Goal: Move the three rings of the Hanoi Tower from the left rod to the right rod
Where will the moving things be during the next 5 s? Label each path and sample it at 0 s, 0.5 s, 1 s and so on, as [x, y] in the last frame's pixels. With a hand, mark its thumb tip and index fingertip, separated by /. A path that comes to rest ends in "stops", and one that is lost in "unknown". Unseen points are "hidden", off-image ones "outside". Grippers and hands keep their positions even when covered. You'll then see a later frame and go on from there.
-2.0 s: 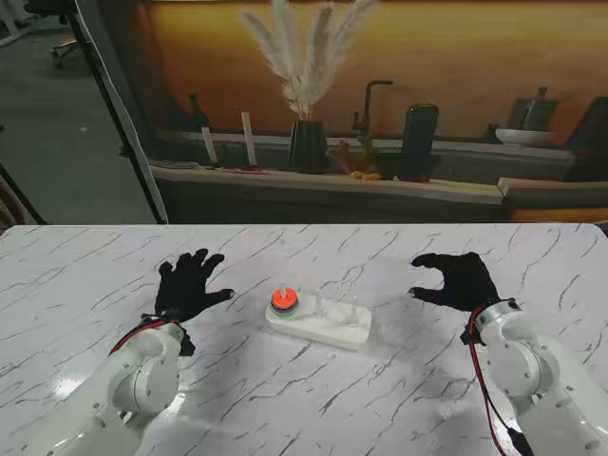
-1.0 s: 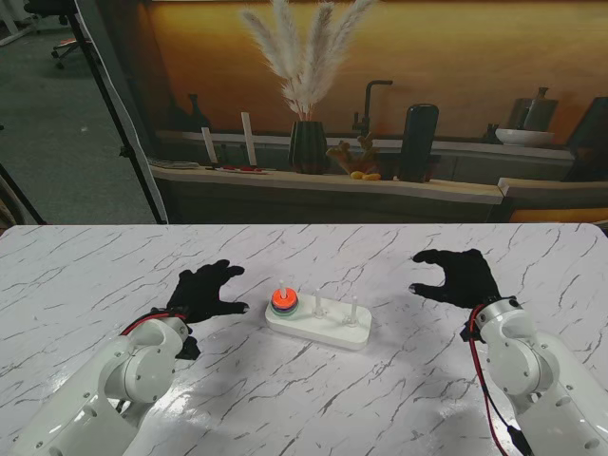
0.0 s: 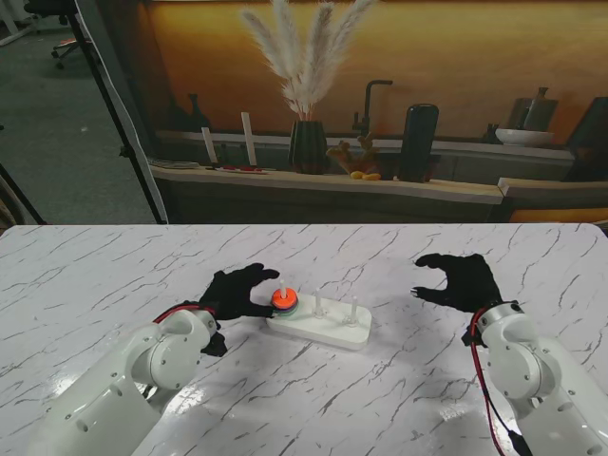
orange ring: [284, 298] [284, 298] [284, 298] [283, 298] [283, 295] [281, 289] [279, 281] [289, 276] [307, 276] [331, 279] [342, 284]
left hand: [274, 313]/[277, 275] [281, 314]/[287, 277] [283, 317]/[291, 283] [282, 315]/[290, 284] [282, 311]/[290, 282] [282, 305]/[290, 275] [281, 298]/[289, 268] [289, 293]/[299, 263] [306, 294]/[317, 264] [329, 297]/[342, 267] [338, 301]/[354, 272]
right hand: [413, 292]/[417, 263] [414, 294]/[418, 265] [414, 294]/[418, 266] [414, 296]/[418, 267] [414, 296]/[418, 268] [414, 296]/[418, 269] [414, 296]/[418, 269] [416, 296]/[419, 269] [420, 298]/[424, 271] [424, 298]/[428, 273] [426, 298]/[431, 273]

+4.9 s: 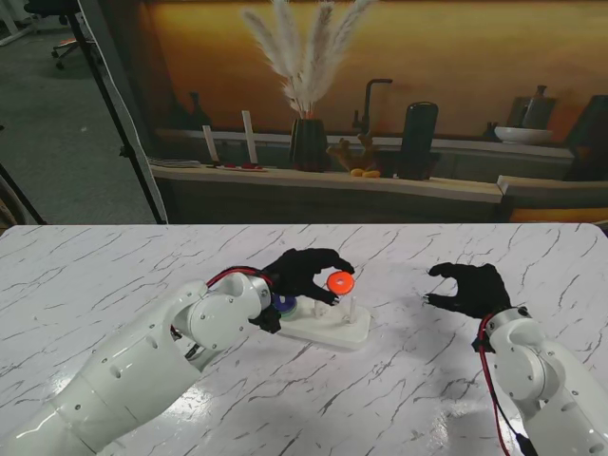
orange ring: [340, 283] [349, 287] [352, 291] [354, 294] [354, 297] [352, 309] [351, 319] stops
left hand: [336, 300]/[352, 272] [345, 305]/[361, 276] [348, 308]/[365, 280] [350, 311]/[366, 283] [350, 314]/[366, 286] [346, 320]/[364, 284] [339, 321]/[359, 278] [324, 303]/[342, 256] [291, 306]/[306, 261] [279, 319]/[295, 277] [276, 321]/[291, 282]

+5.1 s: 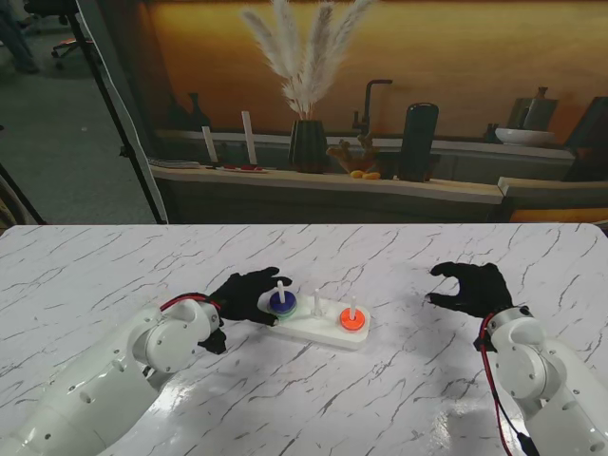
dark blue ring: [283, 303] [283, 303] [281, 303] [282, 300] [280, 290] [281, 281] [298, 280] [312, 284] [314, 287] [315, 290] [315, 296]
left hand: [275, 321]/[291, 282] [278, 320]/[291, 289] [277, 320]/[289, 289] [278, 316]/[289, 286] [277, 307]/[287, 276] [278, 299]/[289, 267] [294, 297]/[306, 266] [308, 302]/[321, 270] [309, 304]/[323, 274] [310, 307]/[324, 277] [310, 312]/[324, 282]

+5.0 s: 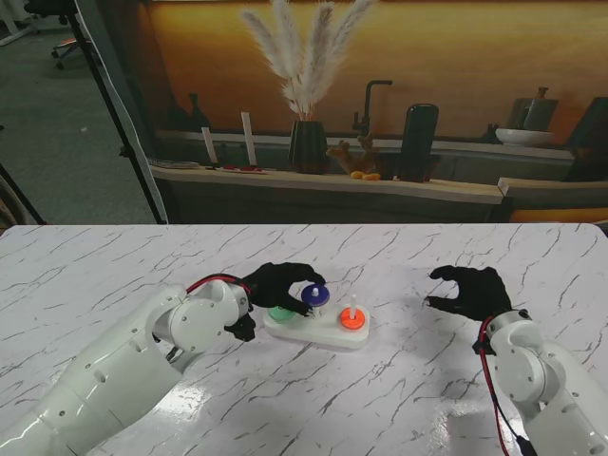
dark blue ring: [315, 295] [315, 310] stops
left hand: [311, 312]/[324, 282] [300, 322]/[320, 279] [277, 304]/[289, 256] [261, 297]/[266, 250] [256, 296]/[259, 250] [254, 297]/[257, 251] [253, 298]/[255, 253] stops
right hand: [427, 301]/[431, 276] [426, 299]/[430, 273] [410, 301]/[412, 273] [386, 307]/[383, 273] [369, 324]/[359, 283] [363, 336]/[348, 292] [362, 339]/[345, 299] [361, 340]/[344, 304] stops

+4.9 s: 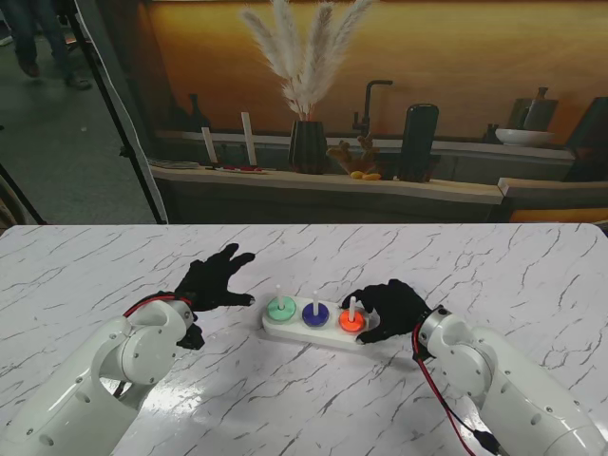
orange ring: [351, 321] [351, 320] [353, 316] [353, 307] [352, 296] [349, 287] [338, 278] [324, 280] [317, 283] stops
left hand: [253, 300]/[254, 256] [253, 300]/[254, 256] [253, 300]/[254, 257] [253, 301]/[254, 258] [254, 302]/[255, 259] [251, 301]/[252, 259] [243, 298]/[242, 255] [237, 294]/[234, 251] stops
right hand: [358, 339]/[343, 305] [356, 335]/[344, 305] [360, 329]/[346, 301] [361, 319]/[347, 293] [361, 308]/[346, 281] [358, 299]/[343, 271] [347, 290]/[331, 263] [332, 291]/[316, 265] [326, 295]/[309, 270] stops

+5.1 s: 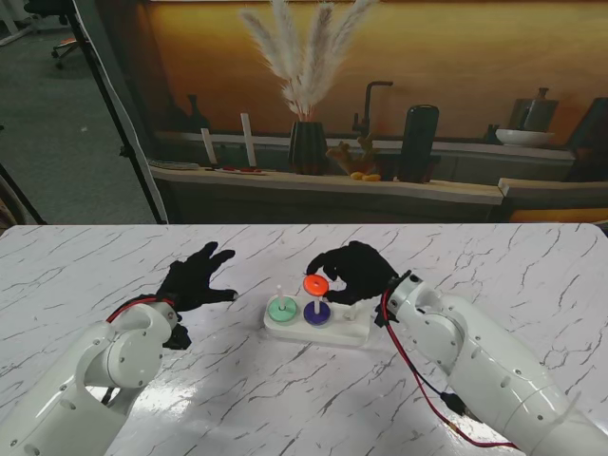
orange ring: [315, 285] [313, 286] [317, 291] [318, 296] [317, 310] stops
left hand: [236, 295]/[234, 253] [235, 295]/[231, 253] [235, 295]/[232, 253] [236, 295]/[232, 253] [236, 295]/[232, 253] [240, 298]/[239, 256] [260, 312]/[265, 270] [273, 323]/[280, 280] [278, 325]/[284, 282] [279, 328]/[287, 286] [279, 331]/[289, 290]
right hand: [325, 296]/[308, 272] [323, 296]/[305, 273] [327, 301]/[309, 277] [329, 306]/[311, 283] [334, 313]/[314, 285] [338, 301]/[323, 270] [361, 283]/[352, 249] [379, 274]/[373, 240] [391, 272]/[388, 239] [393, 273]/[390, 240] [395, 275]/[392, 240]

